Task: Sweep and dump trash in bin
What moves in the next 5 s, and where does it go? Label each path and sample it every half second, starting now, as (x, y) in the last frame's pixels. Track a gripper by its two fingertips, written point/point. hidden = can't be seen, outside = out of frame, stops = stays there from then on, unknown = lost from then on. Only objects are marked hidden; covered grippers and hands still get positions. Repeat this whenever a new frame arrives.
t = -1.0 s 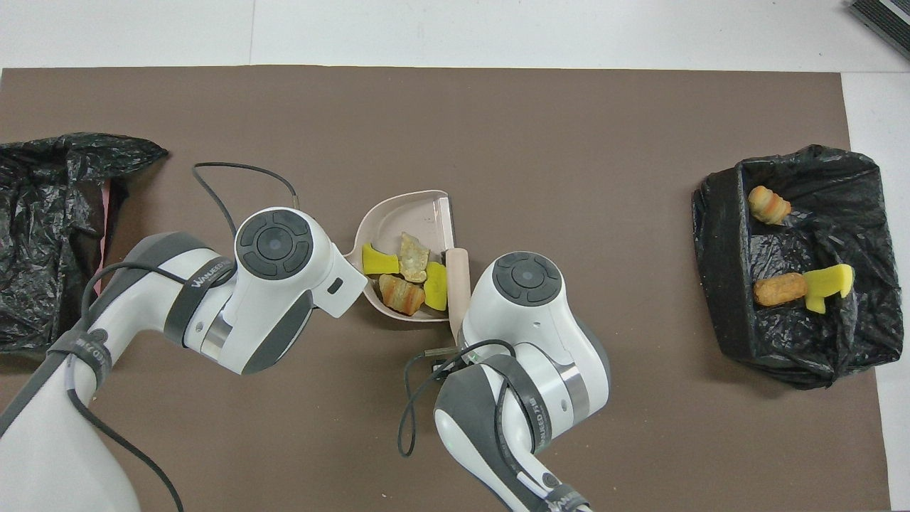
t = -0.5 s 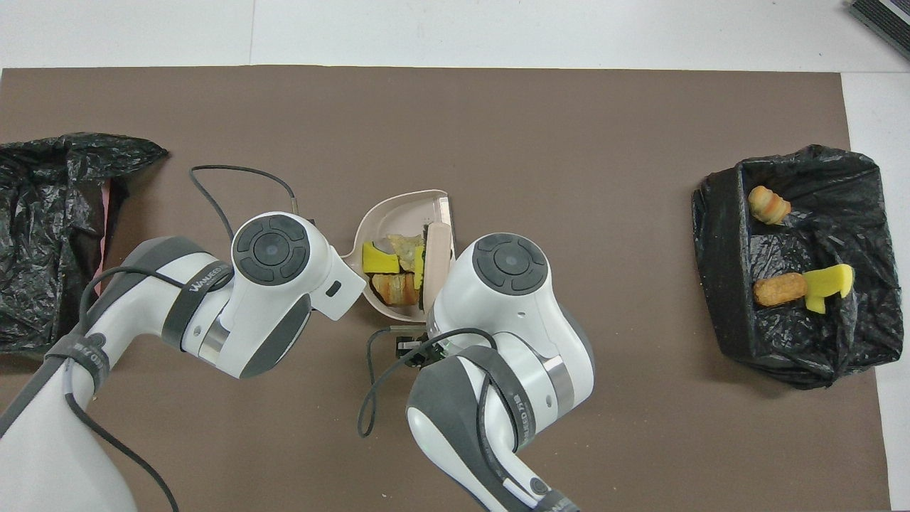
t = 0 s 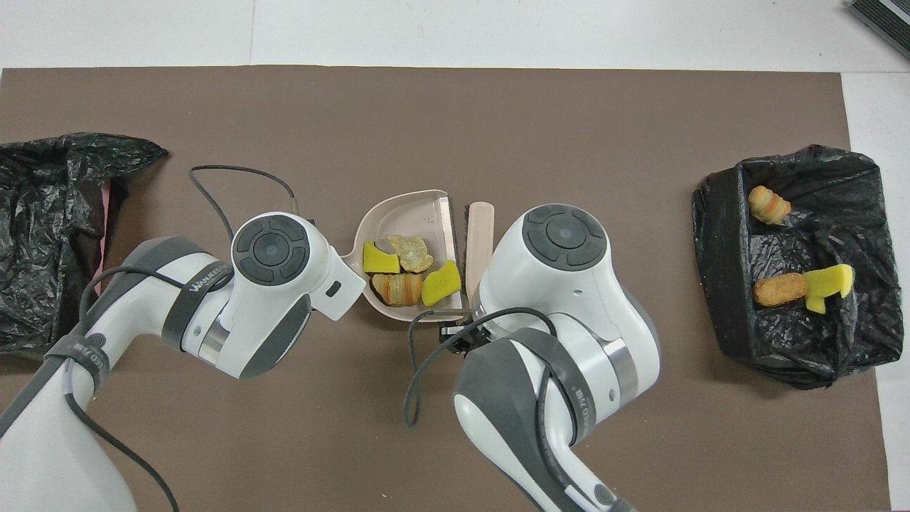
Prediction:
beige dustpan: (392, 256) (392, 256) (387, 253) (316, 222) (225, 199) (96, 198) (20, 214) (3, 238) hidden hidden hidden
beige hand brush: (475, 289) (522, 341) (515, 412) (523, 421) (509, 425) (480, 424) (472, 426) stops
small yellow sponge piece: (378, 259) (378, 259) (373, 255) (303, 223) (211, 201) (77, 203) (3, 219) hidden hidden hidden hidden
large yellow sponge piece: (441, 283) (441, 289) (434, 286) (364, 259) (275, 239) (143, 242) (42, 253) (10, 266) (25, 268) (16, 289) (16, 289)
pale crumpled food piece: (411, 252) (411, 252) (404, 249) (336, 217) (247, 194) (113, 195) (24, 202) hidden (15, 207) stops
striped bread roll: (398, 289) (398, 289) (390, 285) (320, 255) (229, 236) (94, 241) (11, 252) hidden (4, 256) hidden hidden
robot's left gripper: (314, 274)/(313, 257) (314, 274)/(312, 257) (307, 269)/(305, 252) (241, 236)/(240, 218) (131, 207)/(131, 187) outside outside outside outside outside outside
robot's right gripper: (488, 355)/(471, 355) (532, 398)/(515, 398) (532, 474)/(515, 475) (546, 486)/(530, 487) (527, 490)/(511, 491) (491, 482)/(475, 484) (485, 491)/(470, 492) (495, 491)/(466, 493) (516, 413)/(468, 406) (620, 298)/(563, 274) (783, 240)/(706, 225)

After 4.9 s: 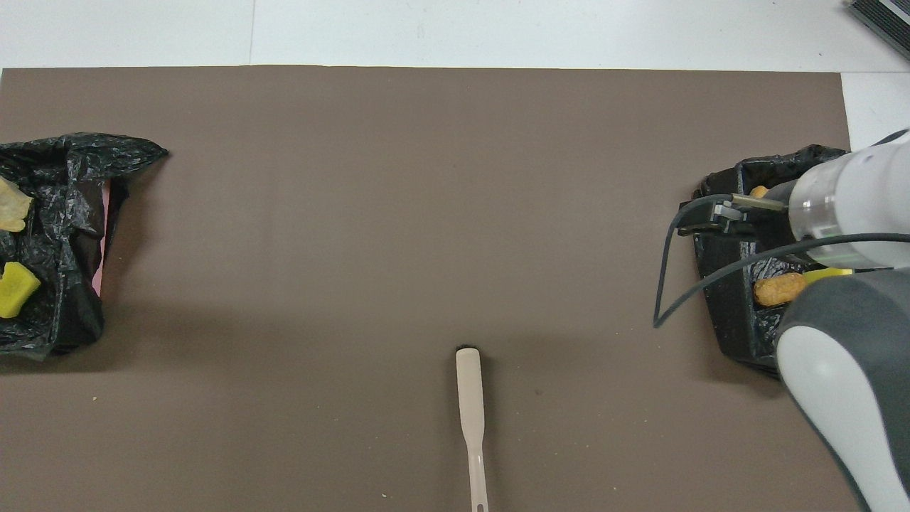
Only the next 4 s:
beige dustpan: hidden hidden (149, 168) (235, 173) (359, 183) (422, 195) (439, 203) stops
robot's left gripper: outside outside outside (170, 255)/(153, 241) (338, 262)/(320, 255) (423, 274)/(405, 272) (416, 232)/(367, 231) (308, 187)/(249, 187) (144, 185)/(75, 178)
robot's right gripper: (752, 244)/(681, 227) (858, 249)/(769, 231) (884, 238)/(793, 217) (893, 238)/(802, 216) stops

